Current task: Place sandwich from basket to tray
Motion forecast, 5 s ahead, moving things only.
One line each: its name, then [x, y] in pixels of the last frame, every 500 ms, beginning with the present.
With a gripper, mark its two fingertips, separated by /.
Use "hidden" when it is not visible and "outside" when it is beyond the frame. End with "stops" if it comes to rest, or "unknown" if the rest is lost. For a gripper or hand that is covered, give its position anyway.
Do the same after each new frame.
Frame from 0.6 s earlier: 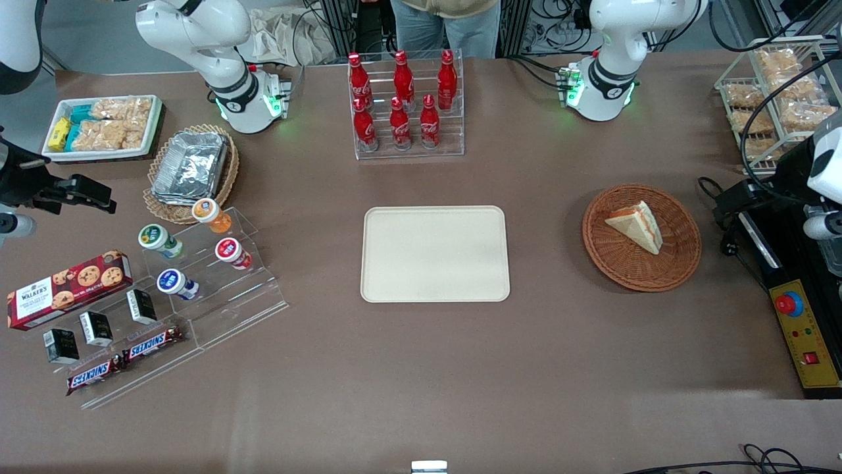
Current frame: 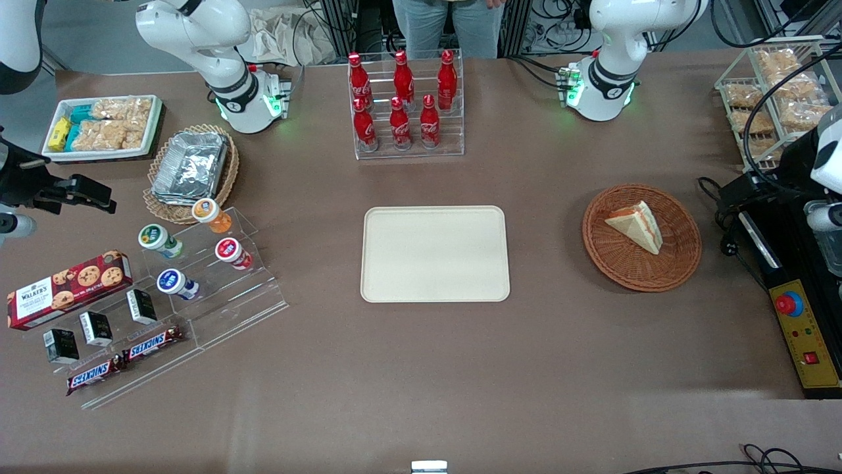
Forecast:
gripper: [721, 210]/[773, 200] [717, 195]/[763, 176] [692, 182]/[730, 158] [674, 183]/[704, 156] [654, 196]/[680, 171] [639, 213]/[660, 188] [631, 222]/[651, 198] [630, 224]/[651, 200] [633, 228]/[653, 204] [629, 232]/[648, 207] [628, 231]/[643, 211]

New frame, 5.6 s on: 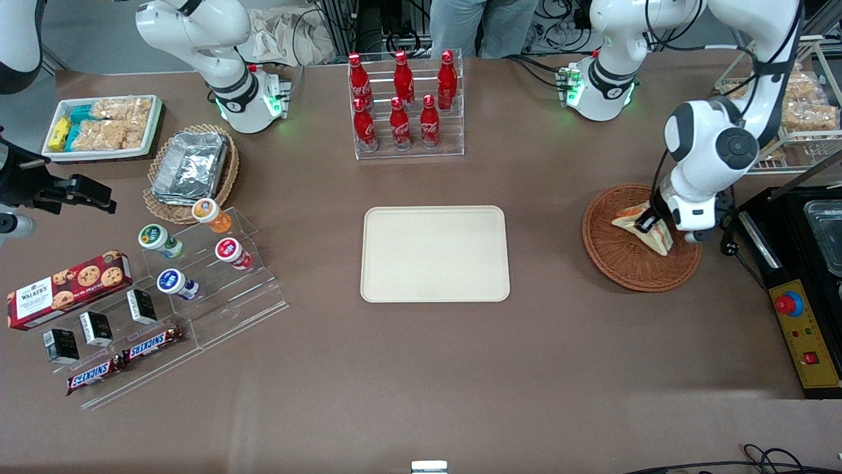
triangular sandwich: [646, 226] [674, 212] [655, 207] [605, 217] [549, 231] [493, 245] stops
gripper: [639, 226]/[644, 219] [670, 208]/[676, 202] [656, 199]/[665, 194] [563, 182]/[573, 180] [508, 191]/[518, 191] [491, 223]/[499, 223] [488, 239]/[496, 239] [481, 241]/[499, 241] [481, 247]/[516, 245] [521, 253]/[561, 245] [582, 248]/[627, 236]

